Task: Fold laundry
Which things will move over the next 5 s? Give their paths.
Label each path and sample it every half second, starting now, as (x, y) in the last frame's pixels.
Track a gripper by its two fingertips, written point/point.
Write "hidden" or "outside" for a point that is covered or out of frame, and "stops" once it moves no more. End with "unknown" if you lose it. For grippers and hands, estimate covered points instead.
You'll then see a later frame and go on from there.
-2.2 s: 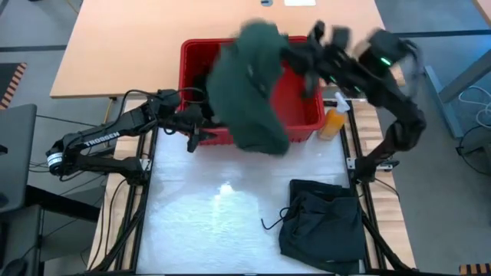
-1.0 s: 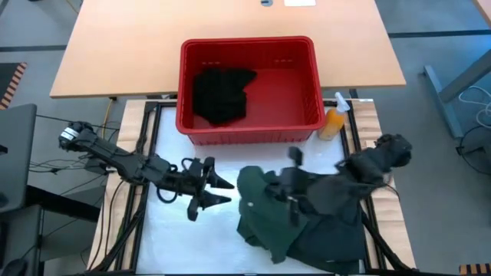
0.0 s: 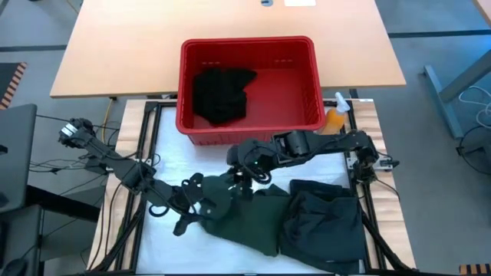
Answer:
dark green garment: (245, 214) (242, 212) (241, 213) (241, 213) (238, 210) (228, 193) (205, 197) (193, 204) stops
left gripper: (216, 204)/(210, 220) (230, 204)/(227, 212) (236, 207)/(233, 213) (242, 211)/(239, 214) (242, 210)/(239, 212) (219, 195)/(217, 198) (197, 208)/(194, 211) (188, 222)/(185, 224) stops
right gripper: (232, 186)/(242, 196) (259, 211)/(265, 223) (270, 222)/(276, 236) (282, 233)/(286, 249) (289, 238)/(291, 255) (274, 216)/(274, 237) (245, 201)/(245, 218) (221, 186)/(226, 197) (209, 184)/(218, 195) (204, 189)/(213, 200) (203, 190)/(208, 198)

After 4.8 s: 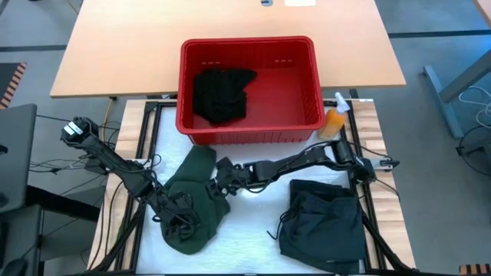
dark green garment: (193, 204) (193, 205) (201, 198) (210, 191) (221, 195) (222, 201) (221, 202) stops
left gripper: (189, 222)/(186, 225) (189, 223)/(186, 225) (193, 214)/(191, 217) (197, 206)/(195, 209) (204, 197)/(203, 202) (211, 196)/(204, 210) (226, 187)/(212, 197) (251, 192)/(236, 197) (245, 192)/(229, 195) (239, 189)/(231, 190) (232, 185)/(229, 185)
right gripper: (206, 188)/(213, 199) (199, 192)/(202, 196) (217, 177)/(219, 181) (236, 161)/(237, 166) (269, 206)/(270, 211) (273, 234)/(275, 238) (271, 240)/(273, 244) (269, 241)/(272, 245) (269, 241)/(272, 245) (269, 240)/(271, 244) (268, 233)/(270, 236)

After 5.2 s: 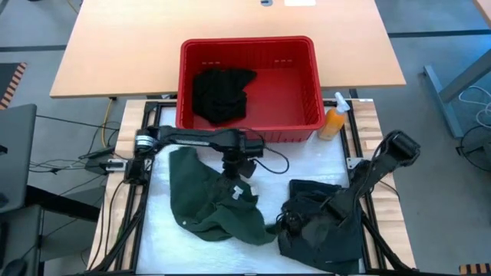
dark green garment: (216, 201) (223, 175) (228, 175) (232, 181) (226, 186) (225, 187) (225, 187) (225, 186) (222, 183) (216, 178) (209, 177)
left gripper: (229, 182)/(226, 183) (206, 145)/(203, 149) (200, 160)/(197, 164) (198, 187)/(196, 191) (196, 207)/(191, 213) (204, 212)/(197, 223) (211, 212)/(205, 223) (213, 213)/(208, 221) (200, 208)/(198, 212) (180, 195)/(179, 199) (169, 186)/(167, 190)
right gripper: (268, 228)/(270, 232) (283, 172)/(284, 176) (274, 179)/(275, 183) (258, 202)/(259, 206) (248, 212)/(250, 216) (246, 212)/(248, 216) (247, 213)/(249, 218) (246, 214)/(249, 218) (248, 208)/(250, 214) (254, 198)/(254, 206) (252, 189)/(254, 202)

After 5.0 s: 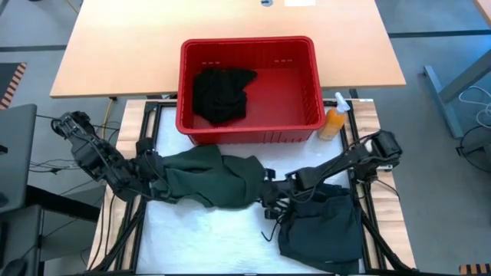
dark green garment: (209, 177) (209, 177) (209, 178) (215, 182) (234, 178) (226, 189) (220, 197) stops
left gripper: (169, 186)/(167, 190) (169, 186)/(167, 190) (169, 186)/(167, 190) (171, 166)/(170, 170) (144, 153)/(143, 156) (150, 160)/(149, 164) (154, 166)/(153, 169) stops
right gripper: (252, 189)/(254, 202) (246, 195)/(247, 203) (239, 201)/(241, 205) (266, 172)/(268, 176) (320, 150)/(321, 155) (272, 167)/(274, 172) (234, 181)/(239, 187) (238, 185)/(248, 193) (242, 196)/(251, 207) (247, 207)/(253, 221) (246, 209)/(252, 223)

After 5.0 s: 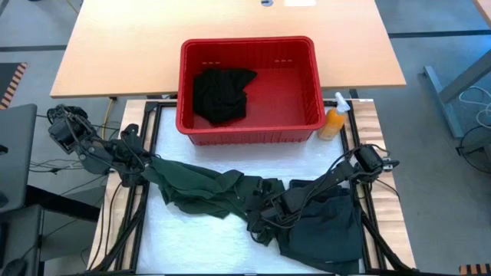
right gripper: (246, 209)/(252, 223) (245, 209)/(252, 222) (255, 197)/(259, 211) (247, 179)/(254, 192) (252, 190)/(258, 202) (255, 197)/(261, 208) (257, 198)/(263, 210) (259, 199)/(265, 212) (259, 197)/(265, 209) (258, 195)/(263, 205) (258, 195)/(261, 201)

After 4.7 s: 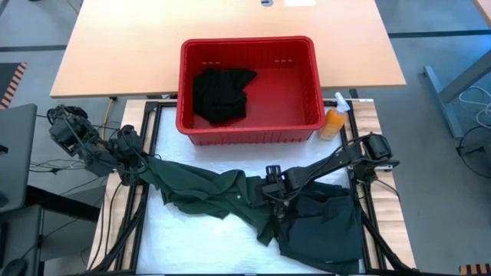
dark green garment: (219, 196) (219, 196) (226, 188) (232, 179) (238, 171) (232, 158) (225, 149) (225, 165) (229, 196) (232, 228) (234, 187)
left gripper: (150, 166)/(149, 170) (150, 166)/(149, 170) (150, 166)/(149, 170) (150, 166)/(148, 170) (150, 166)/(148, 170) (143, 130)/(141, 134) (122, 124)/(120, 129) (121, 147)/(119, 151) (133, 187)/(131, 191) (146, 228)/(143, 232) (152, 177)/(150, 181)
right gripper: (257, 194)/(262, 203) (259, 195)/(261, 200) (283, 181)/(285, 186) (307, 166)/(308, 171) (331, 152)/(332, 156) (326, 143)/(327, 148) (332, 124)/(332, 129) (329, 137)/(329, 141) (321, 170)/(321, 175) (313, 204)/(314, 209) (314, 166)/(314, 170)

